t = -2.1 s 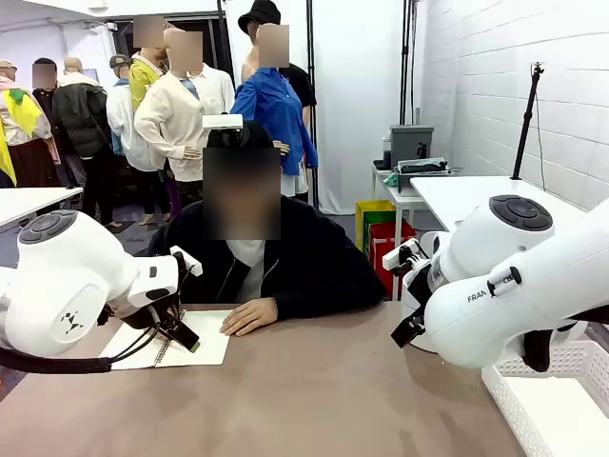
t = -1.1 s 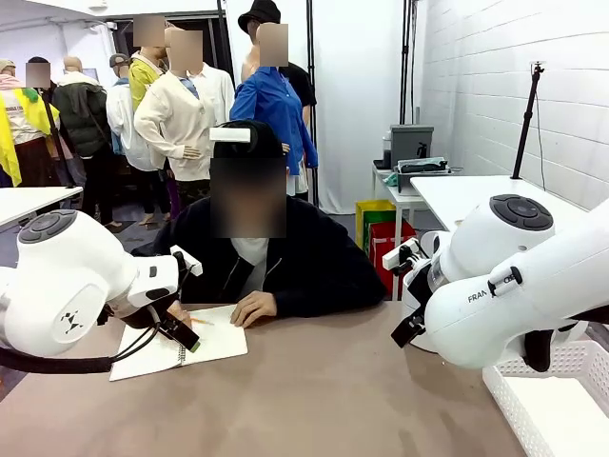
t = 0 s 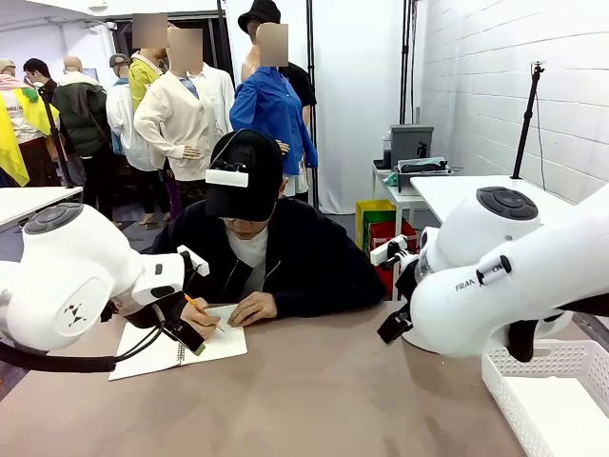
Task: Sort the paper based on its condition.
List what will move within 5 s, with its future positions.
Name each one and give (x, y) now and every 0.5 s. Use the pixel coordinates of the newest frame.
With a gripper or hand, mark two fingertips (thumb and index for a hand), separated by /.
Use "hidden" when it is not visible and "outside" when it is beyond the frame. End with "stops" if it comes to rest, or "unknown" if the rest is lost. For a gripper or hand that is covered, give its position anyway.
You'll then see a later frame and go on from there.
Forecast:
orange pencil: (204, 312) (211, 313) (211, 315) (212, 316) (212, 316) (210, 316) (206, 313) (199, 313) (192, 313) (187, 313) (180, 308)
hand on the left: (215, 320)/(215, 327) (222, 322)/(219, 330) (222, 325)/(218, 331) (222, 325)/(218, 332) (223, 326)/(219, 332) (221, 325)/(217, 332) (215, 324)/(210, 331) (207, 324)/(203, 332) (200, 326)/(195, 332) (194, 325)/(189, 331) (187, 320)/(182, 326)
robot's left gripper: (206, 354)/(178, 334) (206, 327)/(180, 310) (196, 283)/(171, 267) (162, 265)/(140, 245) (157, 261)/(135, 241) (158, 262)/(137, 243) (164, 255)/(143, 238) (167, 244)/(150, 230) (142, 228)/(124, 213) (135, 233)/(113, 216) (129, 229)/(103, 214)
robot's right gripper: (417, 321)/(385, 342) (399, 292)/(364, 310) (398, 256)/(362, 273) (417, 221)/(380, 236) (420, 220)/(384, 237) (421, 220)/(385, 236) (411, 223)/(375, 236) (409, 213)/(374, 226) (413, 205)/(378, 218) (416, 204)/(381, 217) (419, 204)/(384, 217)

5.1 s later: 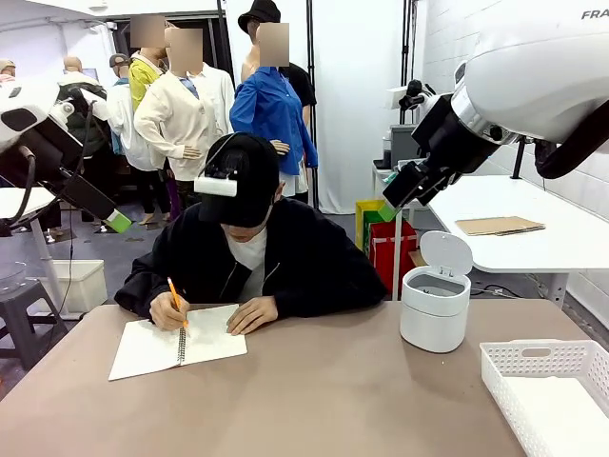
orange pencil: (179, 308) (175, 327) (172, 338) stops
white notebook sheet: (212, 334) (215, 335) (224, 337) (224, 337) (224, 337) (220, 330) (214, 322) (221, 321) (217, 289) (233, 289) (251, 297)
hand on the left: (186, 319)/(181, 326) (179, 342)/(160, 351) (180, 355)/(159, 368) (181, 347)/(152, 362) (184, 335)/(179, 354) stops
hand on the right: (228, 323)/(227, 331) (234, 322)/(231, 334) (235, 321)/(237, 342) (200, 345)/(203, 368) (211, 337)/(207, 348) (219, 326)/(217, 337) (226, 325)/(225, 332) (231, 315)/(229, 325) (231, 302)/(230, 308) (246, 300)/(244, 307) (260, 301)/(257, 308)
robot's right gripper: (420, 204)/(384, 217) (420, 203)/(385, 216) (424, 191)/(388, 204) (428, 181)/(391, 193) stops

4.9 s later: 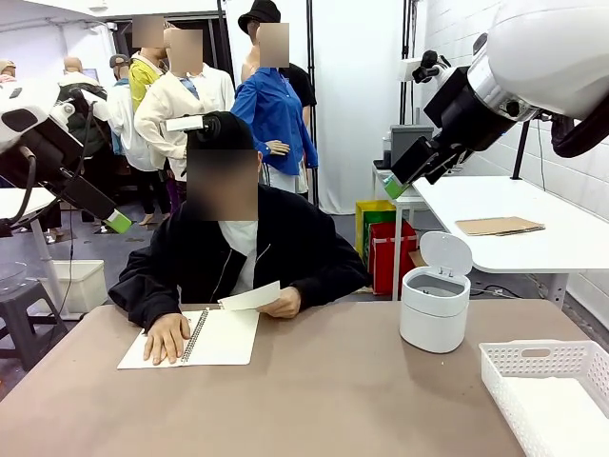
orange pencil: (174, 342) (174, 342) (174, 342) (174, 342) (174, 342) (174, 342) (174, 342) (174, 342) (174, 342) (174, 342) (174, 329)
white notebook sheet: (251, 297) (252, 296) (227, 283) (249, 281) (320, 276) (329, 276) (334, 276) (335, 277) stops
hand on the left: (187, 337)/(180, 356) (187, 331)/(177, 348) (210, 282)/(222, 294) (198, 286)/(208, 298) (178, 306)/(189, 317) (181, 308)/(190, 319) (183, 308)/(191, 320) (183, 308)/(191, 320) (182, 316)/(184, 327) (179, 334)/(168, 346) (178, 328)/(168, 334)
hand on the right: (260, 301)/(257, 308) (260, 300)/(256, 308) (257, 281)/(241, 292) (268, 281)/(253, 292) (313, 283)/(300, 294) (320, 283)/(305, 295) (324, 284)/(309, 295) stops
robot's right gripper: (427, 182)/(391, 193) (427, 182)/(391, 193) (427, 182)/(391, 193) (427, 182)/(391, 193) (427, 182)/(391, 193) (427, 182)/(391, 193) (430, 196)/(393, 205) (427, 233)/(387, 222) (401, 253)/(364, 221) (397, 263)/(361, 230) (393, 270)/(361, 231)

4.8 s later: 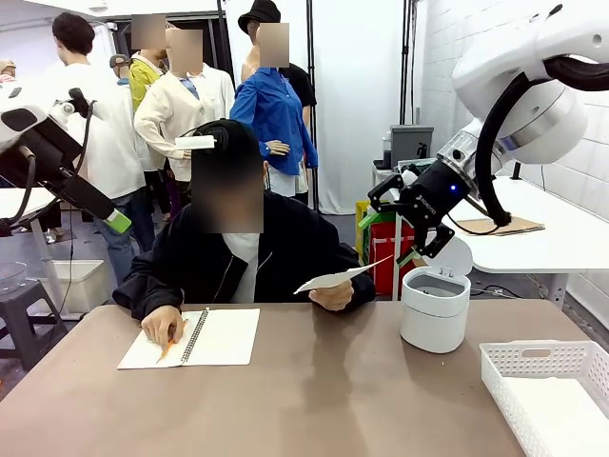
spiral notebook: (192, 338) (192, 338) (192, 338) (192, 338) (192, 338) (192, 338) (192, 338) (190, 338) (184, 338) (179, 338) (175, 338)
orange pencil: (172, 342) (176, 310) (158, 306) (163, 317) (168, 328) (171, 334) (171, 334) (174, 329) (182, 316) (190, 303) (197, 299)
white notebook sheet: (339, 278) (340, 277) (340, 277) (341, 277) (343, 277) (344, 275) (345, 270) (368, 273) (426, 286) (483, 299) (525, 319)
white notebook sheet: (224, 337) (224, 337) (224, 337) (224, 337) (224, 337) (224, 337) (224, 337) (221, 336) (216, 335) (210, 333) (207, 332)
hand on the left: (176, 340)/(165, 347) (180, 310)/(173, 316) (167, 306)/(166, 319) (175, 317)/(171, 331) (182, 328)/(177, 342) (187, 335)/(181, 349) (187, 335)/(181, 349) (189, 331)/(184, 345) (195, 320)/(191, 333) (202, 309)/(198, 320) (208, 307)/(205, 317)
hand on the right: (325, 284)/(310, 295) (325, 284)/(310, 295) (325, 284)/(310, 295) (326, 283)/(311, 295) (326, 283)/(311, 294) (325, 282)/(311, 295) (318, 278)/(308, 296) (304, 282)/(296, 303) (278, 297)/(271, 318) (252, 313)/(245, 333) (237, 323)/(231, 341)
robot's right gripper: (396, 266)/(361, 231) (389, 273)/(360, 234) (379, 282)/(348, 243) (375, 288)/(346, 248) (367, 285)/(347, 256) (357, 276)/(352, 268) (356, 271)/(355, 270) (365, 246)/(364, 245) (422, 245)/(422, 245) (483, 287)/(483, 287) (546, 319)/(546, 319)

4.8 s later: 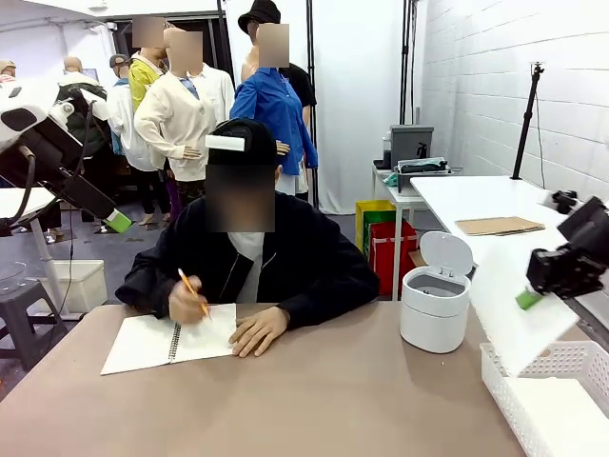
orange pencil: (195, 295) (200, 304) (205, 313) stops
white notebook sheet: (518, 307) (536, 337) (554, 367) (561, 382) (561, 384) (562, 389) (563, 404) (563, 419) stops
hand on the left: (206, 303)/(203, 313) (211, 313)/(207, 322) (217, 323)/(212, 331) (220, 328)/(215, 334) (220, 328)/(215, 334) (218, 328)/(213, 334) (215, 328)/(211, 335) (214, 328)/(209, 335) (214, 328)/(209, 335) (220, 326)/(215, 332) (220, 326)/(215, 332)
robot's right gripper: (521, 306)/(520, 305) (575, 349)/(575, 349) (579, 376)/(578, 376) (571, 385)/(571, 385) (572, 380)/(572, 380) (582, 383)/(566, 377) outside/(579, 362) outside/(587, 335) outside/(588, 339) (580, 296)/(541, 303) (482, 223)/(455, 238)

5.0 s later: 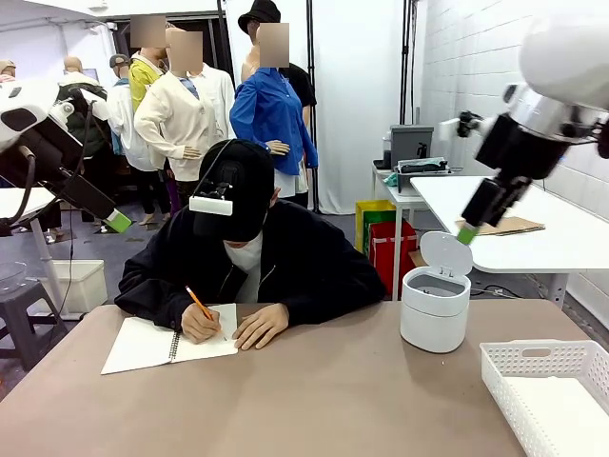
spiral notebook: (175, 338) (175, 338) (175, 338) (175, 338) (175, 338) (175, 338) (188, 338) (202, 337) stops
orange pencil: (206, 312) (204, 312) (203, 312) (202, 312) (200, 312) (165, 318) (171, 330) (185, 340) stops
white notebook sheet: (207, 332) (207, 332) (207, 332) (207, 332) (207, 332) (207, 332) (219, 335) (231, 338) (231, 337) (229, 328) (229, 314)
hand on the left: (220, 326)/(215, 332) (218, 326)/(213, 333) (216, 327)/(211, 333) (214, 327)/(209, 333) (211, 327)/(206, 333) (176, 333)/(164, 345) (175, 344)/(158, 356) (184, 350)/(168, 363) (192, 339)/(185, 355) stops
hand on the right: (239, 324)/(233, 338) (239, 324)/(233, 338) (239, 324)/(233, 338) (239, 324)/(233, 338) (239, 324)/(233, 338) (239, 324)/(233, 338) (222, 332)/(220, 353) (206, 341)/(207, 366) (211, 339)/(206, 353) (218, 320)/(213, 329) (230, 313)/(228, 320)
robot's right gripper: (482, 223)/(455, 238) (386, 193)/(363, 207) (374, 186)/(351, 198) stops

